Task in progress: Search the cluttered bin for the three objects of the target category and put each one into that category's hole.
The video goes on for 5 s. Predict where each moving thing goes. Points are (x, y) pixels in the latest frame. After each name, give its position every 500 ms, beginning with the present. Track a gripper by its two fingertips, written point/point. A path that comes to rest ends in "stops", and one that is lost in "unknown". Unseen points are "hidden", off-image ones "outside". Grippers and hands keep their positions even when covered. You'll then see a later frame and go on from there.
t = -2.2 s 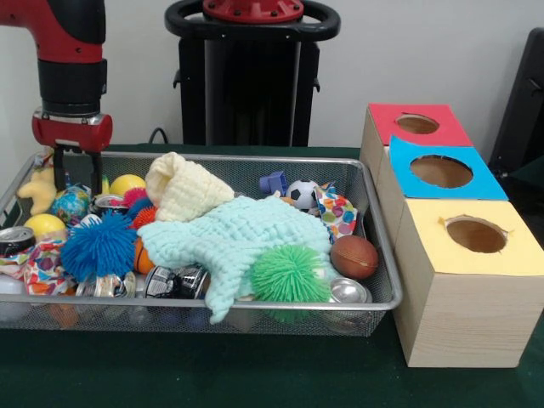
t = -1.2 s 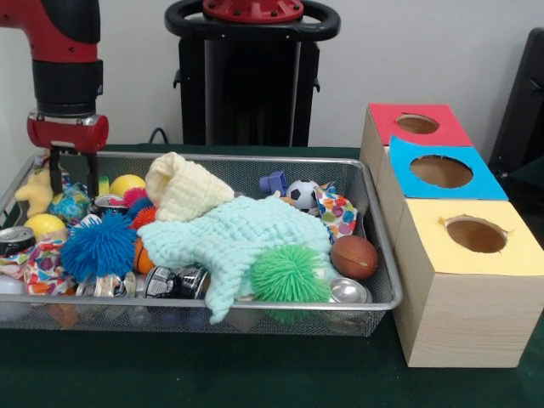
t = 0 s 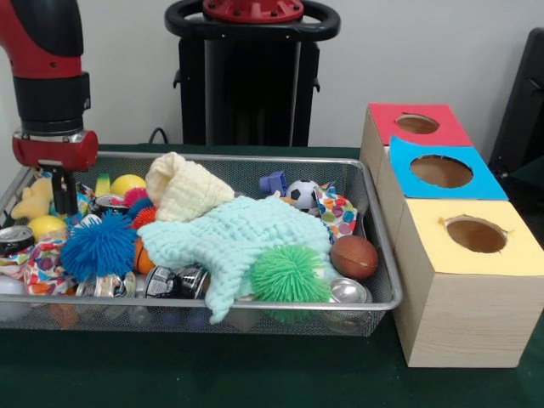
yellow ball: (128, 190) (128, 190) (131, 191) (131, 191) (131, 191) (133, 191) (135, 191) (142, 193) (150, 192) stops
yellow and green sponge: (103, 186) (103, 186) (107, 183) (106, 184) (107, 184) (108, 184) (109, 184) (119, 186) (128, 185) stops
gripper: (65, 213)/(65, 213) (86, 209)/(60, 208) (95, 193)/(68, 192) (116, 176)/(91, 177) (116, 179)/(92, 180) (123, 177)/(98, 178) (127, 177)/(102, 178) (140, 177)/(115, 177) (162, 171)/(135, 173) (165, 164)/(138, 166) (150, 159)/(123, 159)

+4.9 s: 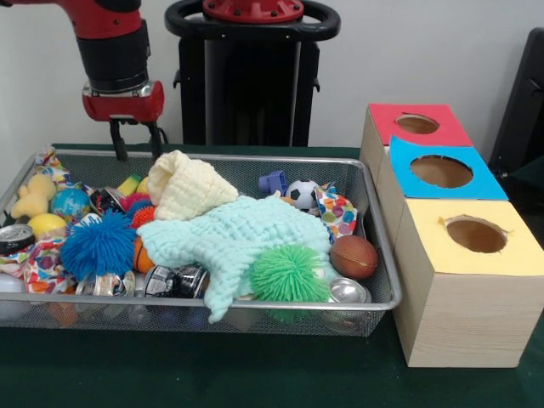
gripper: (152, 160)/(125, 160) (130, 163)/(104, 162) (103, 172)/(75, 169) (92, 173)/(64, 170) (92, 174)/(63, 171) (85, 179)/(56, 176) (69, 199)/(39, 196) (70, 210)/(41, 207) (113, 228)/(80, 226) (128, 258)/(115, 258) (113, 275)/(113, 275)

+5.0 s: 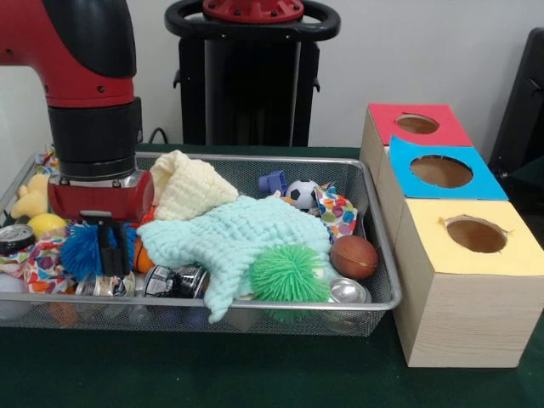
gripper: (112, 275)/(112, 275) (105, 249)/(70, 246) (94, 216)/(61, 212) (85, 206)/(55, 202) (90, 205)/(59, 200) (95, 202)/(65, 198) (98, 201)/(68, 197) (105, 202)/(76, 199) (126, 206)/(96, 203) (132, 213)/(101, 211) (135, 222)/(105, 220)

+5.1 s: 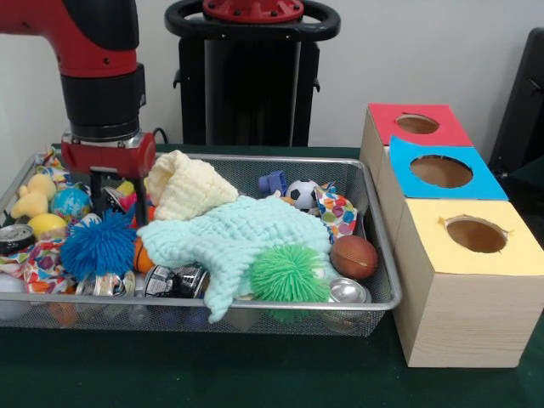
blue spiky ball: (99, 247) (94, 251) (90, 252) (92, 254) (92, 257) (92, 254) (95, 246) (105, 235) (112, 221) (122, 200) (113, 173)
gripper: (135, 222)/(105, 220) (121, 232)/(91, 229) (110, 236)/(78, 233) (102, 238)/(86, 236) (94, 240)/(94, 240) (92, 237)/(92, 237) (93, 221)/(93, 221) (103, 208)/(103, 208) (113, 191)/(113, 191) (116, 170)/(116, 170) (108, 141)/(107, 141)

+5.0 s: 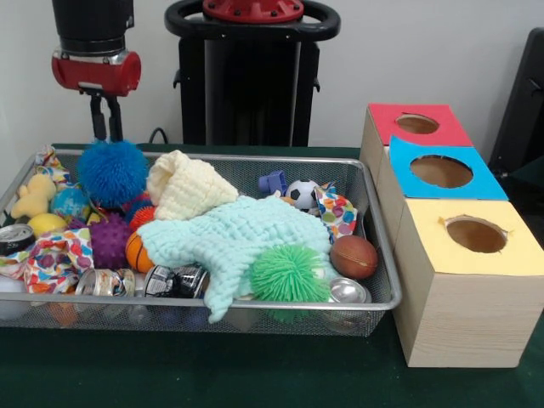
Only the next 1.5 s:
blue spiky ball: (113, 173) (125, 170) stops
gripper: (108, 138)/(103, 137) (129, 138)/(103, 135) (148, 170)/(122, 169) (187, 154)/(161, 155)

